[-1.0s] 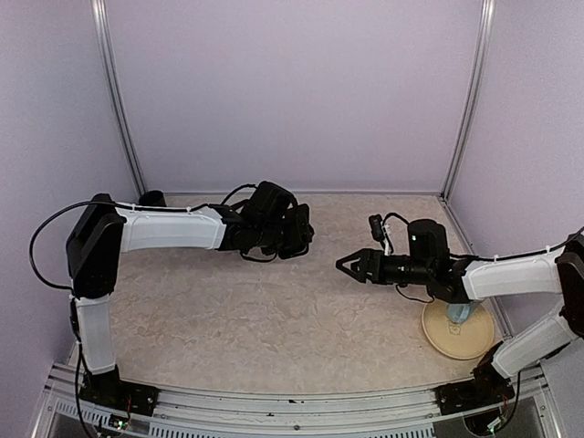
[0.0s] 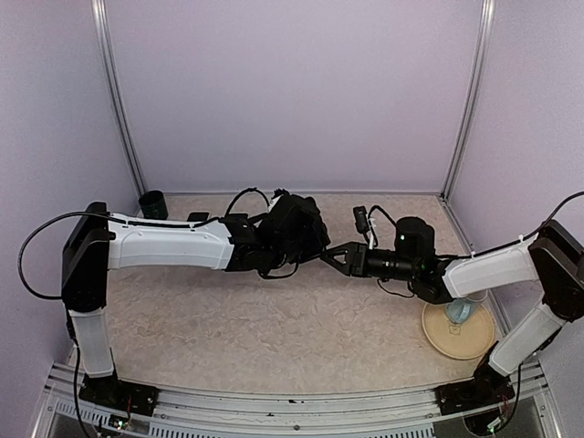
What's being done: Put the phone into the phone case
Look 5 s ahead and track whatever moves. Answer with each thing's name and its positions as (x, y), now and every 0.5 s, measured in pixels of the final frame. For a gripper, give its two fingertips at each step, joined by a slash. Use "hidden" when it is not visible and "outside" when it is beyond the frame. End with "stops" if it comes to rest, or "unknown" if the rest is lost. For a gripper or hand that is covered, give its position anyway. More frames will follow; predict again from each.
black phone in black case: (308, 234) (306, 234) (304, 235) (302, 235) (298, 236) (292, 235) (288, 231) (281, 231) stops
robot's left gripper: (295, 241)/(323, 228) (292, 240)/(320, 228) (284, 241)/(313, 229) (286, 242)/(314, 230) (280, 243)/(308, 231) (273, 237)/(301, 229) (268, 238)/(294, 235) (268, 235)/(293, 233) (270, 235)/(294, 234) (267, 232)/(291, 230) (266, 231)/(290, 229)
robot's right gripper: (321, 255)/(327, 257) (318, 250)/(319, 251) (313, 251)/(315, 252) (315, 253)/(319, 253) (323, 252)/(329, 252) (334, 261)/(341, 261) (337, 261)/(344, 261) (339, 265)/(347, 265) stops

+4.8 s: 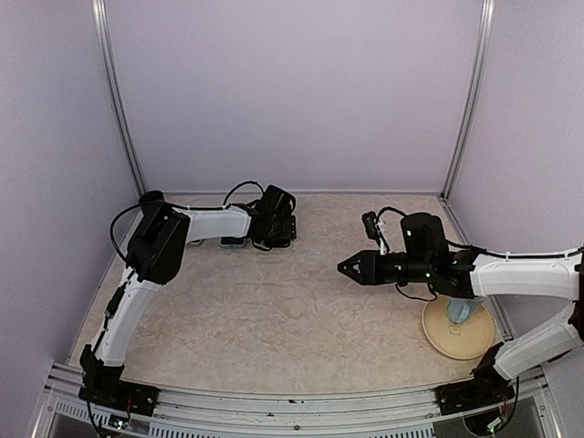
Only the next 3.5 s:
robot's left gripper: (267, 231)/(290, 230) (266, 231)/(290, 229) (265, 231)/(290, 228) (264, 230)/(293, 226) (259, 228)/(289, 223) (244, 213)/(277, 206) (216, 213)/(252, 210) (176, 218)/(212, 216)
robot's right gripper: (340, 267)/(347, 267) (340, 266)/(347, 266) (340, 265)/(348, 265) (340, 265)/(348, 265) (338, 265)/(350, 265) (339, 265)/(362, 264) (364, 249)/(394, 241) (398, 232)/(432, 224)

